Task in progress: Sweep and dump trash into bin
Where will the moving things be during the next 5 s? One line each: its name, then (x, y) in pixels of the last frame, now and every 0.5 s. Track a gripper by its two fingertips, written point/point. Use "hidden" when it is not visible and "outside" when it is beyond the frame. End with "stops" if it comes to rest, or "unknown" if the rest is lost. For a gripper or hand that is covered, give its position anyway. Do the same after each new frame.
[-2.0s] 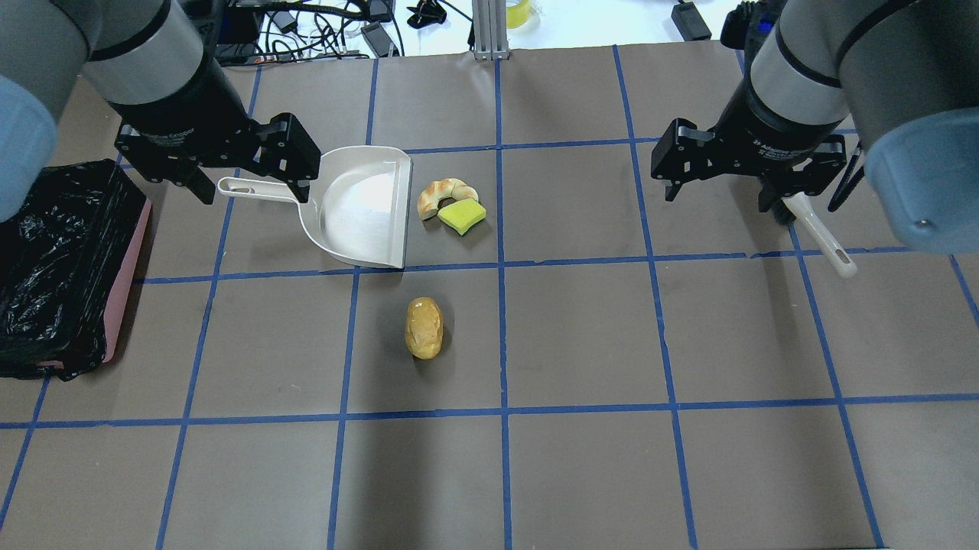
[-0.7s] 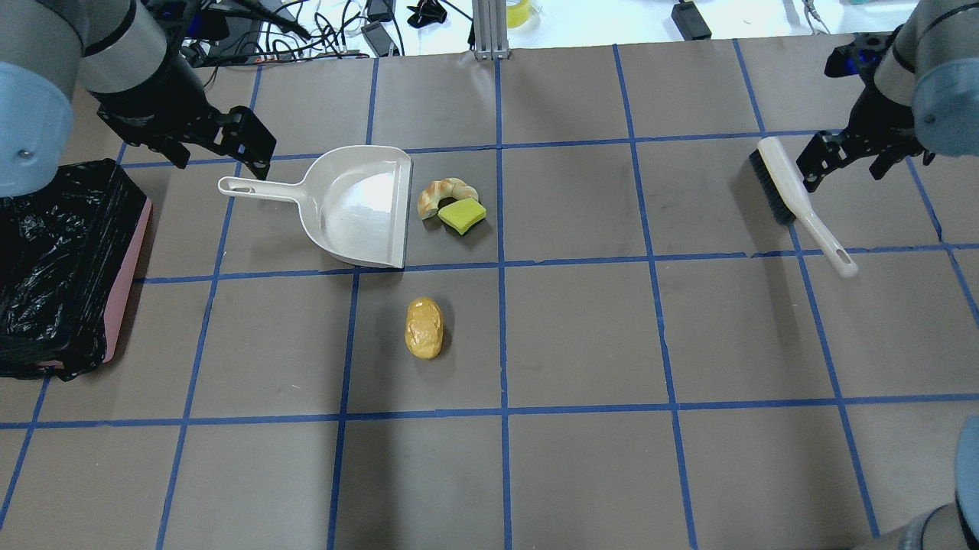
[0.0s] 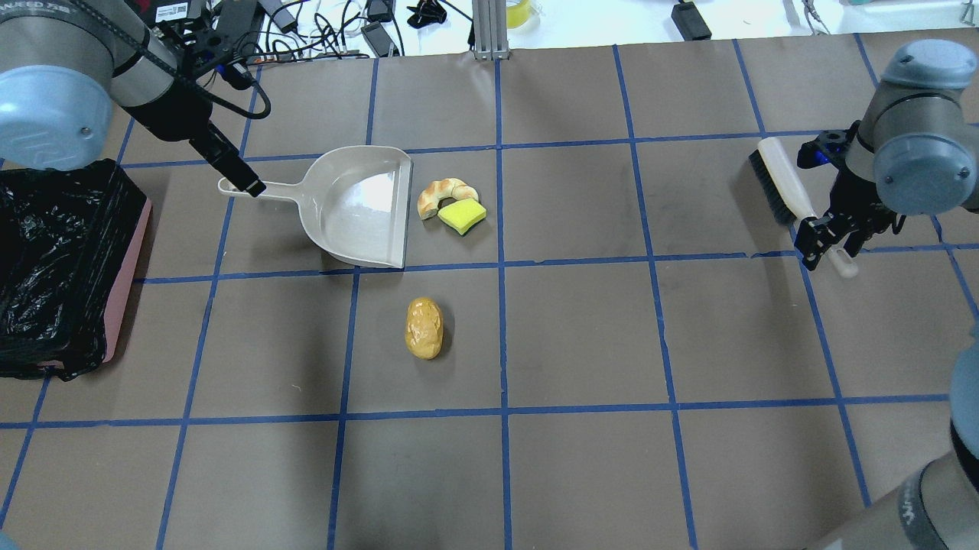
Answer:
white hand brush with black bristles: (797, 200) (794, 195) (795, 182) (785, 183) (785, 195) (781, 204) (771, 208) (768, 207) (770, 203) (744, 202) (661, 207)
robot's left gripper: (228, 156)/(260, 192) (234, 158)/(240, 203) (240, 166)/(240, 210) (251, 170)/(249, 213) (259, 180)/(257, 217) (262, 184)/(261, 208) (263, 184)/(263, 207) (267, 188)/(267, 204) (272, 188)/(272, 204) stops
robot's right gripper: (807, 266)/(851, 252) (826, 260)/(838, 256) (820, 231)/(825, 230) (800, 233)/(805, 231) (805, 259)/(810, 258) (796, 283)/(801, 282) (781, 286)/(809, 283) (777, 280)/(819, 275) (786, 260)/(803, 259) (790, 241)/(807, 240) (713, 236)/(731, 233)

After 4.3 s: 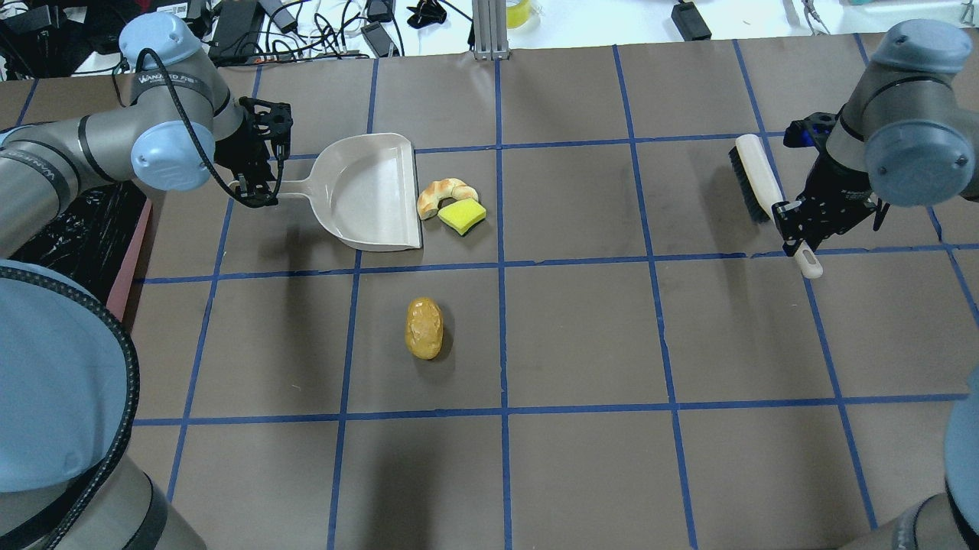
white dustpan: (350, 191) (351, 191) (351, 191) (352, 191) (356, 194) (358, 196) (351, 196) (323, 208) (305, 252) (308, 293) (309, 306)
white hand brush with black bristles: (771, 200) (688, 206) (605, 211) (522, 216) (452, 223) (403, 222) (380, 213) (424, 217) (475, 304) (455, 381) (426, 387)
toy croissant: (447, 194) (447, 194) (448, 194) (448, 194) (444, 196) hidden hidden (349, 203) (340, 240) (340, 279) (338, 289)
yellow sponge piece: (462, 215) (462, 215) (462, 215) (462, 215) (429, 203) (382, 204) hidden (320, 238) (308, 277) (311, 319) (311, 332)
robot's left gripper: (273, 190)/(273, 205) (274, 191)/(274, 207) (275, 192)/(274, 208) (276, 192)/(276, 207) (280, 191)/(279, 206) (279, 191)/(278, 207) (274, 189)/(273, 205) (242, 196)/(241, 212) (221, 242)/(219, 259) (219, 289)/(217, 308) (218, 302)/(217, 321)
robot's right gripper: (789, 252)/(805, 250) (750, 231)/(767, 229) (641, 261)/(659, 259) (533, 270)/(549, 269) (458, 279)/(473, 279) (401, 276)/(417, 278) (365, 272)/(382, 274) (428, 273)/(447, 274) (463, 359)/(483, 363) (433, 440)/(450, 447) (403, 454)/(419, 461)

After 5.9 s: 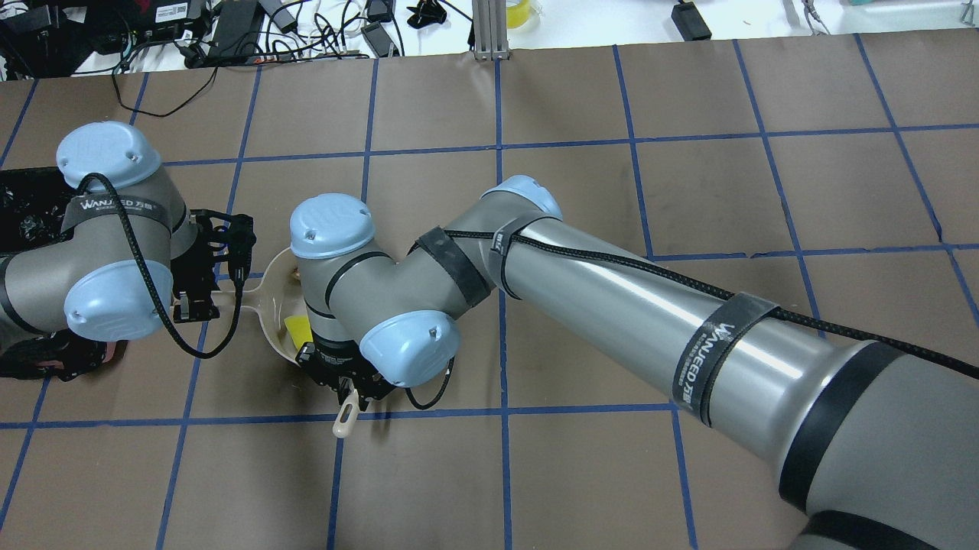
white dustpan: (306, 306) (292, 285) (292, 283) (293, 278) (293, 270) (293, 258) (294, 253) (294, 252) (295, 251) (300, 246) (306, 234)
white hand brush with black bristles: (366, 354) (352, 340) (364, 349) (405, 307) (437, 247) (431, 215) (391, 239) (348, 270) (340, 283) (355, 281) (411, 245)
toy croissant: (321, 281) (305, 262) (305, 260) (309, 255) (311, 247) (311, 236) (308, 231) (306, 229) hidden hidden (313, 217)
yellow sponge piece: (309, 332) (294, 311) (293, 309) (296, 304) (298, 297) (298, 284) (298, 279) (295, 279) (292, 279) (299, 274) (305, 265)
orange-yellow toy potato: hidden (368, 231) (374, 215) (376, 211) (376, 211) (376, 211) (353, 228) (329, 246) hidden hidden (337, 235)
robot's left gripper: (215, 298)/(214, 317) (198, 279)/(198, 298) (199, 279)/(199, 298) (204, 281)/(204, 299) (203, 266)/(203, 285) (205, 259)/(206, 277) (206, 257)/(207, 274) (206, 256)/(207, 274) (205, 255)/(207, 272) (217, 249)/(219, 267) (223, 245)/(225, 263)
robot's right gripper: (347, 401)/(364, 406) (336, 389)/(353, 392) (346, 395)/(364, 398) (404, 382)/(421, 383) (451, 295)/(467, 292) (451, 264)/(466, 259) (417, 287)/(432, 282) (361, 324)/(377, 321) (352, 340)/(368, 337) (372, 340)/(389, 337) (406, 313)/(424, 310)

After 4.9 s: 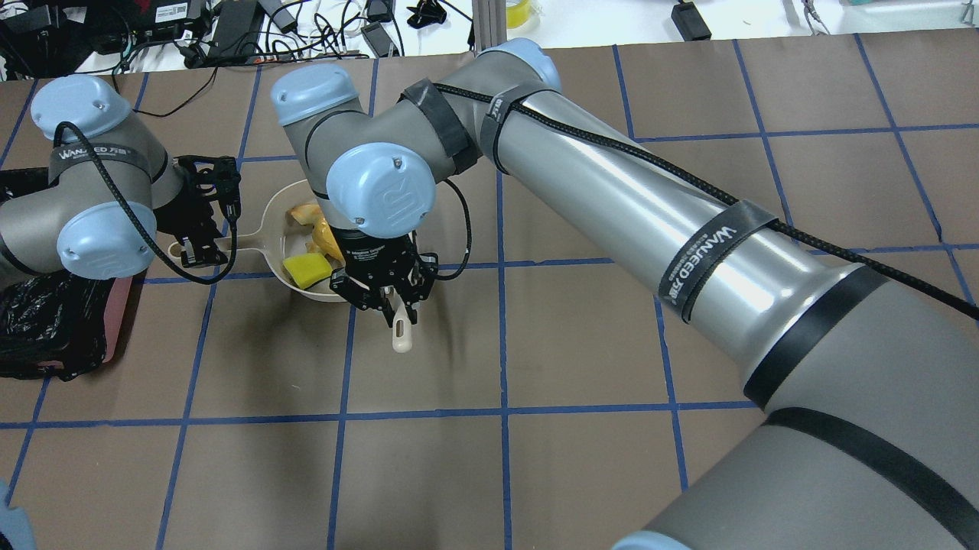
white dustpan: (309, 238) (293, 218) (200, 202) (97, 186) hidden hidden hidden hidden hidden (24, 221) (141, 198)
white hand brush with black bristles: (382, 263) (520, 178) (641, 170) (759, 172) (779, 176) (785, 183) (790, 191) (791, 196) (790, 200) stops
toy croissant: (317, 220) (300, 204) (204, 191) (97, 178) (51, 209) (56, 246) (61, 283) hidden hidden hidden hidden
yellow sponge piece: (308, 269) (295, 253) (206, 235) (106, 217) (46, 230) (28, 241) (10, 252) hidden hidden hidden hidden
orange-yellow toy potato: (340, 238) (326, 222) (236, 204) (136, 186) hidden hidden hidden hidden hidden hidden hidden
robot's left gripper: (222, 246)/(224, 264) (209, 241)/(213, 258) (144, 235)/(150, 250) outside/(4, 257) outside outside outside outside outside outside (17, 157)/(14, 178)
robot's right gripper: (397, 322)/(415, 319) (510, 240)/(530, 240) (671, 226)/(691, 227) (771, 227)/(789, 228) (799, 230)/(816, 229) (807, 244)/(824, 242) (809, 246)/(825, 245) (806, 251)/(823, 250) (806, 254)/(822, 253) (796, 255)/(830, 253) (795, 235)/(852, 231)

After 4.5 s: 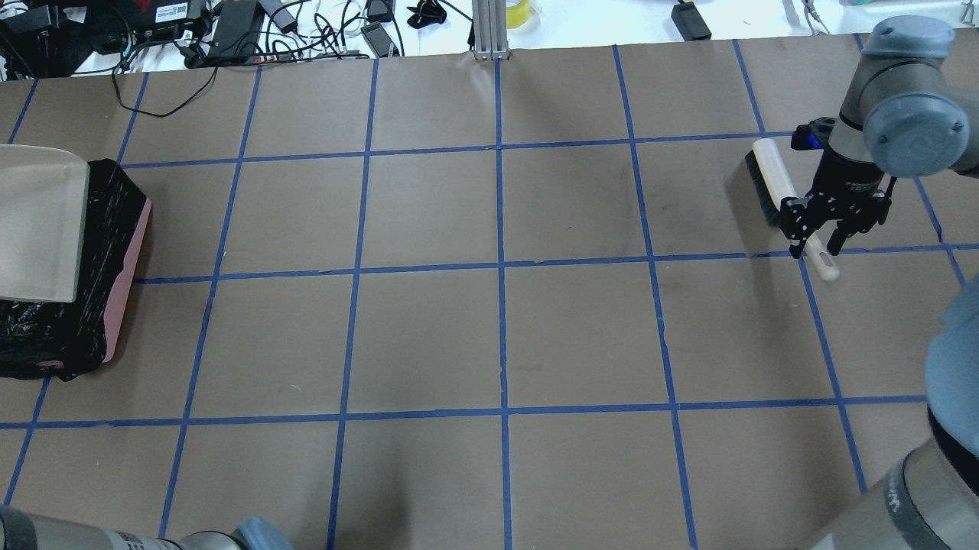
white dustpan: (18, 222) (136, 199) (253, 177) (325, 177) (335, 194) (338, 201) stops
robot's left gripper: outside (8, 159)/(5, 180) (179, 158)/(178, 175) (244, 178)/(242, 194) (259, 182)/(255, 198) (262, 184)/(258, 199) (263, 169)/(257, 209) (258, 144)/(268, 187) (243, 149)/(267, 187) (216, 158)/(259, 184) (185, 185)/(242, 204)
robot's right gripper: (796, 255)/(829, 253) (795, 237)/(850, 233) (834, 185)/(909, 179) (794, 169)/(882, 169) (693, 176)/(783, 175) (685, 160)/(775, 158) (690, 150)/(784, 148) stops

